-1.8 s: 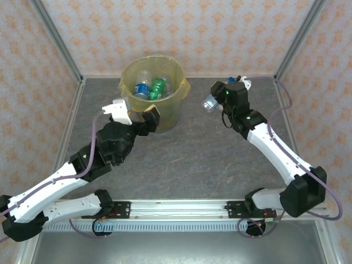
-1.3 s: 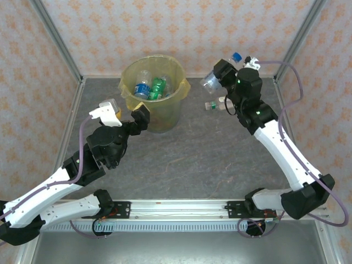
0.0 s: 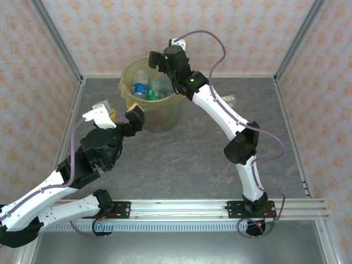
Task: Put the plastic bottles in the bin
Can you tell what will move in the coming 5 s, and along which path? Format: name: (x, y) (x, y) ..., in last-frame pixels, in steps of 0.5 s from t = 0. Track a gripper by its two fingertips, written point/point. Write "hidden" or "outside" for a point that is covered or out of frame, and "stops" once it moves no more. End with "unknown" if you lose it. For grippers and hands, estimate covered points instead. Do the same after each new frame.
square clear bottle with white label: (222, 102) (222, 102) (222, 102) (222, 102) (222, 102) (221, 102) (215, 100) stops
left gripper: (111, 111)/(136, 105) (120, 111)/(146, 107) (137, 112)/(164, 111) (149, 113)/(177, 116) (153, 113)/(181, 116) (151, 113)/(178, 116) (148, 112)/(176, 115) (140, 111)/(167, 112) (129, 110)/(156, 108) stops
right gripper: (151, 57)/(180, 64) (159, 59)/(190, 65) (181, 66)/(213, 74) (209, 71)/(239, 82) (221, 80)/(244, 91) (219, 87)/(238, 98) (217, 89)/(234, 101) (212, 88)/(229, 98) (203, 87)/(223, 92) (202, 95)/(219, 98) (206, 94)/(219, 98)

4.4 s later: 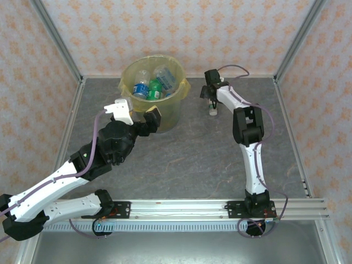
square clear bottle with white label: (212, 100) (212, 102) (219, 85) (192, 74) (164, 64) (159, 76) (154, 86) stops
left gripper: (128, 110)/(155, 107) (128, 110)/(155, 107) (128, 110)/(155, 107) (117, 111)/(142, 106) (107, 112)/(130, 106) (106, 113)/(128, 107) stops
right gripper: (202, 94)/(219, 97) (205, 98)/(217, 101) (211, 79)/(227, 84) (182, 71)/(201, 75) (153, 63)/(175, 66) (143, 69)/(168, 72) (134, 75)/(162, 77) (132, 80)/(159, 81) (129, 84)/(157, 84) (131, 86)/(159, 85) (136, 75)/(164, 76)

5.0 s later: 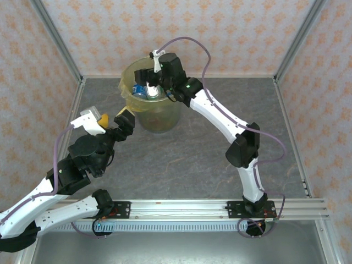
square clear bottle with white label: (153, 88) (152, 90) (151, 93) (159, 91) stops
left gripper: (105, 115)/(126, 108) (105, 115)/(126, 108) (106, 116)/(128, 108) (106, 116)/(127, 108) (107, 116)/(129, 109) (108, 116)/(130, 109) (107, 119)/(130, 111) (100, 127)/(126, 118) (85, 138)/(113, 125) (83, 136)/(110, 123) (87, 130)/(112, 119)
right gripper: (136, 75)/(164, 76) (129, 83)/(158, 81) (131, 89)/(159, 86) (143, 80)/(171, 80) (145, 82)/(173, 82) (146, 85)/(175, 85) (158, 85)/(188, 86) (202, 95)/(235, 101) (233, 113)/(261, 123) (236, 117)/(262, 126) (240, 119)/(266, 129)

